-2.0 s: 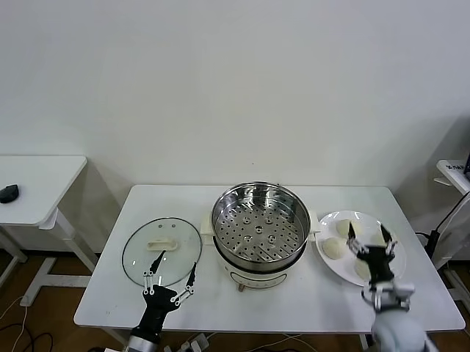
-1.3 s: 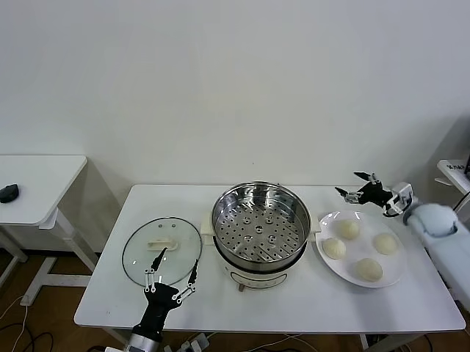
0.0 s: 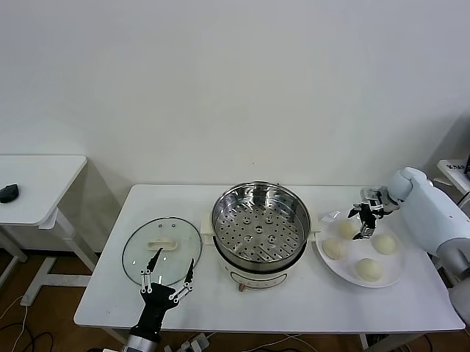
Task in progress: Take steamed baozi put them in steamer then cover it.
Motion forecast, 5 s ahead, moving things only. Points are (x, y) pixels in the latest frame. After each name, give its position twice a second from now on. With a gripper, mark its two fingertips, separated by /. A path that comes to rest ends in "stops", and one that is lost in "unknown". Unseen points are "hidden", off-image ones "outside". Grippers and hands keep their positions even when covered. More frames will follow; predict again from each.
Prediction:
white baozi: (348, 229) (340, 211) (332, 193) (312, 191) (284, 200) (259, 210) stops
robot's left gripper: (160, 250)/(193, 261) (159, 249)/(192, 260) (159, 247)/(192, 258) (158, 247)/(192, 258) (155, 246)/(189, 256) stops
robot's right gripper: (353, 218)/(358, 240) (353, 220)/(357, 237) (338, 185)/(348, 202) (285, 176)/(302, 187) (265, 195)/(283, 201) (254, 205)/(273, 209) (257, 194)/(283, 202) (309, 175)/(328, 197) (337, 206)/(348, 230) (337, 229)/(345, 253) (336, 239)/(341, 260)

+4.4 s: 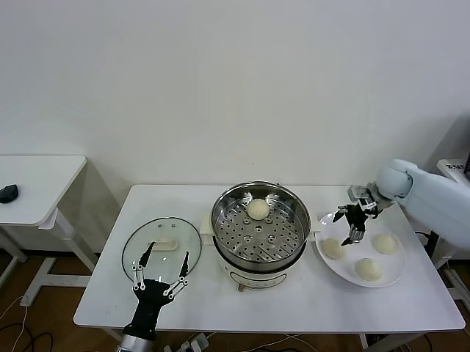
white baozi: (333, 248) (333, 246) (333, 244) (302, 234) (271, 223) (244, 217) (235, 227) stops
robot's right gripper: (338, 226)/(345, 249) (335, 237)/(342, 260) (338, 230)/(343, 248) (319, 192)/(328, 210) (269, 194)/(279, 212) (243, 210)/(252, 228) (235, 217)/(244, 236) (248, 202)/(259, 226) (329, 190)/(344, 215) (368, 228)/(384, 253) (367, 251)/(381, 276)

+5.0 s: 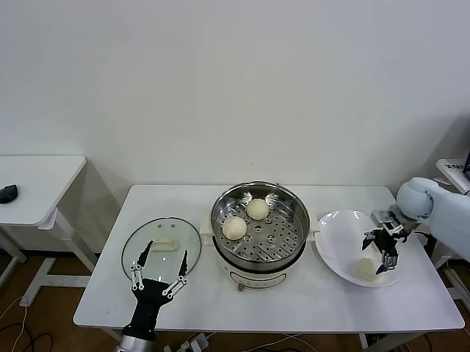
white baozi: (368, 269) (366, 268) (356, 232) (320, 207) (281, 217) (267, 237) (263, 249) stops
robot's right gripper: (367, 251)/(381, 276) (367, 259)/(377, 279) (358, 230)/(370, 247) (309, 191)/(327, 204) (268, 216)/(291, 220) (259, 242)/(282, 240) (254, 250)/(280, 246) (256, 232)/(286, 233) (318, 185)/(341, 206) (377, 199)/(389, 223) (390, 226)/(397, 250)

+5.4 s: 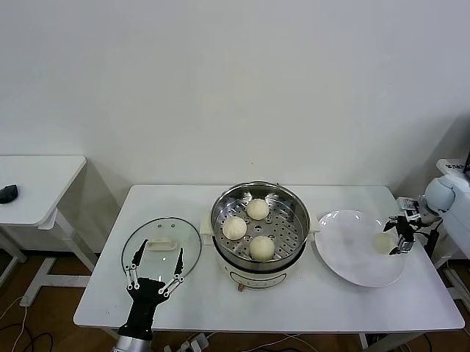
white baozi: (385, 243) (385, 243) (386, 237) (361, 213) (328, 205) (301, 215) (285, 222) (285, 225) stops
robot's left gripper: (145, 242)/(182, 251) (145, 241)/(182, 249) (146, 240)/(183, 249) (149, 238)/(185, 248) (150, 237)/(187, 247) (146, 236)/(184, 246) (145, 235)/(183, 245) (145, 235)/(183, 245) (144, 230)/(181, 240) (138, 221)/(176, 231) (139, 220)/(168, 233)
robot's right gripper: (389, 232)/(395, 255) (388, 234)/(391, 254) (390, 233)/(394, 250) (366, 201)/(374, 219) (310, 194)/(321, 211) (287, 206)/(298, 223) (285, 216)/(294, 232) (283, 211)/(296, 234) (255, 173)/(262, 201) (285, 103)/(262, 127) (370, 152)/(337, 156)

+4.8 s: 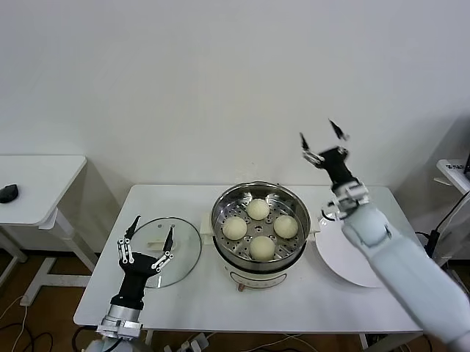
glass lid with cream handle: (162, 252) (162, 252) (162, 252) (162, 252) (162, 252) (162, 252) (162, 252) (160, 251) (157, 250) (163, 231) (181, 213)
robot's left gripper: (137, 217)/(172, 229) (143, 228)/(161, 244) (147, 235)/(154, 251) (153, 233)/(158, 249) (158, 228)/(163, 244) (161, 224)/(166, 240) (161, 221)/(165, 236) (163, 229)/(165, 234) (161, 230)/(162, 232) (139, 208)/(141, 211) (170, 185)/(172, 187)
robot's right gripper: (339, 124)/(308, 135) (394, 192)/(361, 192) (399, 221)/(367, 218) (394, 229)/(362, 226) (392, 231)/(361, 229) (392, 232)/(360, 230) (391, 232)/(359, 230) (390, 231)/(358, 229) (386, 230)/(354, 228) (383, 230)/(352, 228) (385, 226)/(354, 225)

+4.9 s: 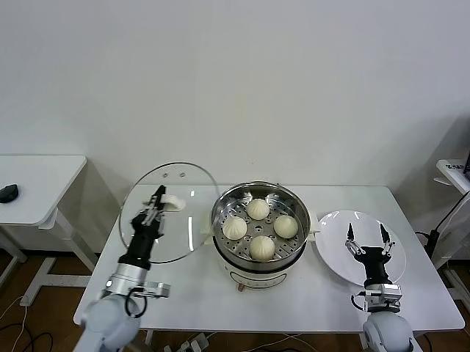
glass lid with cream handle: (170, 213) (226, 216) (246, 219) (257, 218) (260, 220) stops
robot's left gripper: (158, 187)/(160, 190) (218, 186)/(220, 189) (245, 188)/(245, 192) (257, 188)/(258, 191) (262, 189)/(263, 192) (266, 190)/(265, 193) (266, 193)/(265, 196) (264, 194)/(264, 197) (264, 188)/(263, 202) (254, 193)/(256, 216) (211, 174)/(229, 197)

